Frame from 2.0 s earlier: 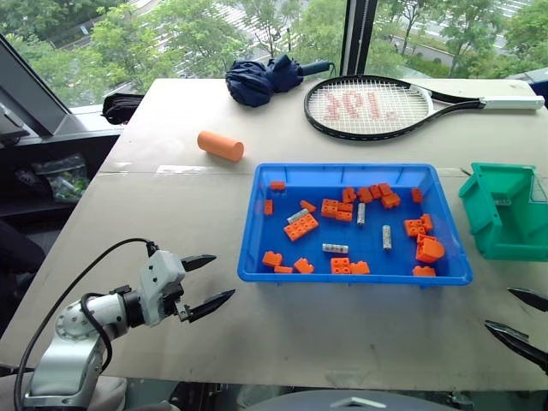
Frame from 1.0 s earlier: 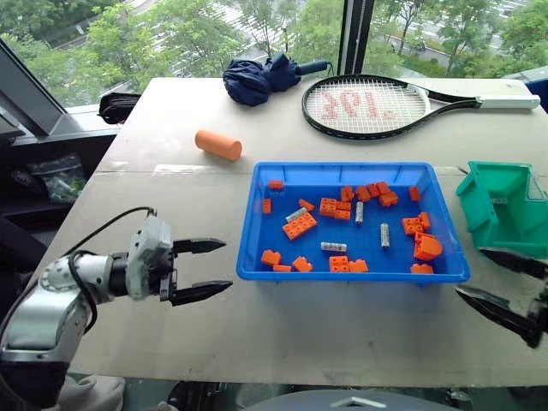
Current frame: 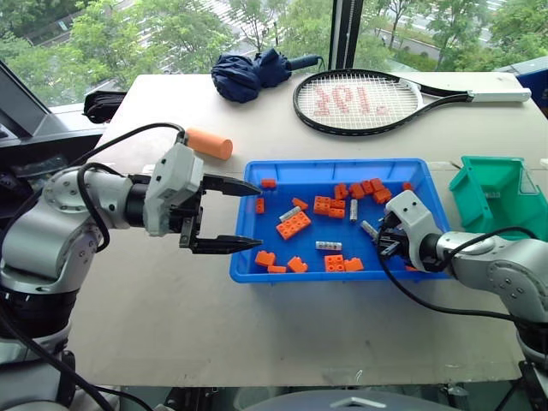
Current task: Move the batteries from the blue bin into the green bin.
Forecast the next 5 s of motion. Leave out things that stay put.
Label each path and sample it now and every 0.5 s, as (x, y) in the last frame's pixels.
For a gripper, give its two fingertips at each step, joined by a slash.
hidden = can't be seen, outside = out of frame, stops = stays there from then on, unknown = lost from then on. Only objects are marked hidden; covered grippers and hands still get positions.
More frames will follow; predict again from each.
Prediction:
grey battery: (370, 230) (464, 179) (504, 184) (494, 210) hidden (488, 207) hidden (496, 209) hidden (490, 207) (488, 207)
grey battery: (354, 210) (354, 209) (352, 207) (349, 207) (349, 206) (343, 204) (439, 147) (488, 187) hidden (485, 200) (483, 200)
left gripper: (262, 192)/(263, 242) (279, 166)/(281, 218) (296, 153)/(301, 206) (268, 172)/(272, 219) (243, 181)/(248, 225) (243, 181)/(248, 224) (286, 134)/(290, 187) (309, 134)/(310, 184) (258, 187)/(263, 229) (239, 203)/(243, 247) (241, 195)/(247, 239)
right gripper: (379, 226)/(373, 241) (470, 179)/(464, 189) (512, 170)/(497, 183) (450, 171)/(420, 191) (354, 198)/(340, 213) (347, 201)/(342, 208) (445, 151)/(439, 158) (496, 178)/(488, 177) (395, 185)/(375, 212) (330, 222)/(316, 247) (324, 233)/(320, 243)

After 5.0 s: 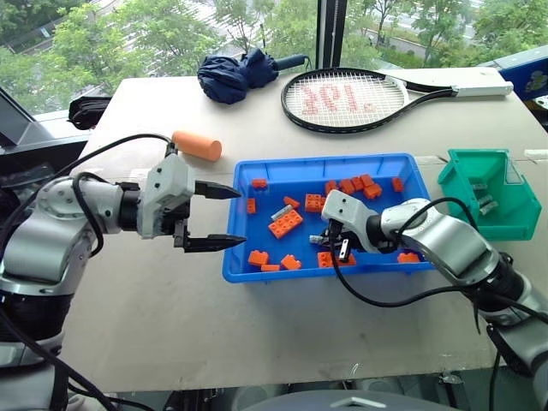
grey battery: (321, 240) (334, 200) (463, 168) (488, 197) (482, 192) (476, 188) (473, 187) (472, 187) (472, 187) (473, 187) (477, 189)
long orange toy brick: (285, 223) (286, 223) (288, 223) (286, 223) (283, 224) (281, 224) (286, 224) (290, 223) (289, 224) (301, 232) (339, 236)
left gripper: (241, 195)/(247, 239) (253, 181)/(259, 226) (292, 137)/(299, 183) (271, 148)/(280, 187) (228, 170)/(239, 207) (203, 184)/(215, 219) (207, 182)/(219, 218) (209, 182)/(221, 218) (213, 181)/(224, 217) stops
right gripper: (324, 233)/(320, 243) (337, 196)/(332, 205) (473, 158)/(462, 168) (491, 164)/(464, 186) (356, 180)/(337, 205) (272, 197)/(261, 219) (275, 213)/(269, 224) (282, 214)/(272, 227) (289, 215)/(281, 237) (300, 222)/(304, 238) (331, 226)/(335, 238)

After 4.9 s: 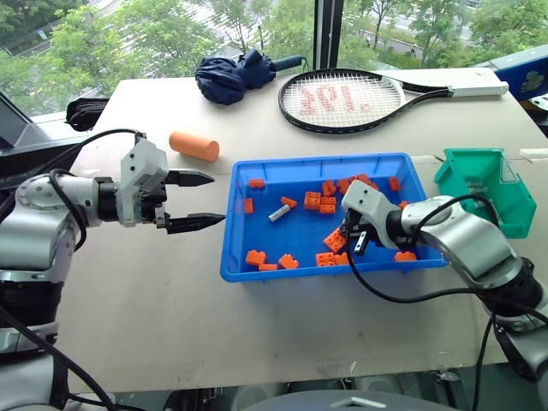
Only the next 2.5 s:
grey battery: (279, 213) (276, 214) (274, 215) (292, 204) (381, 159) (492, 163)
left gripper: (215, 180)/(226, 217) (211, 182)/(223, 218) (205, 187)/(217, 223) (216, 180)/(227, 218) (265, 156)/(272, 198) (295, 148)/(301, 193)
right gripper: (340, 229)/(346, 241) (293, 213)/(293, 227) (273, 210)/(272, 221) (290, 200)/(290, 209) (378, 153)/(372, 161) (494, 154)/(488, 165)

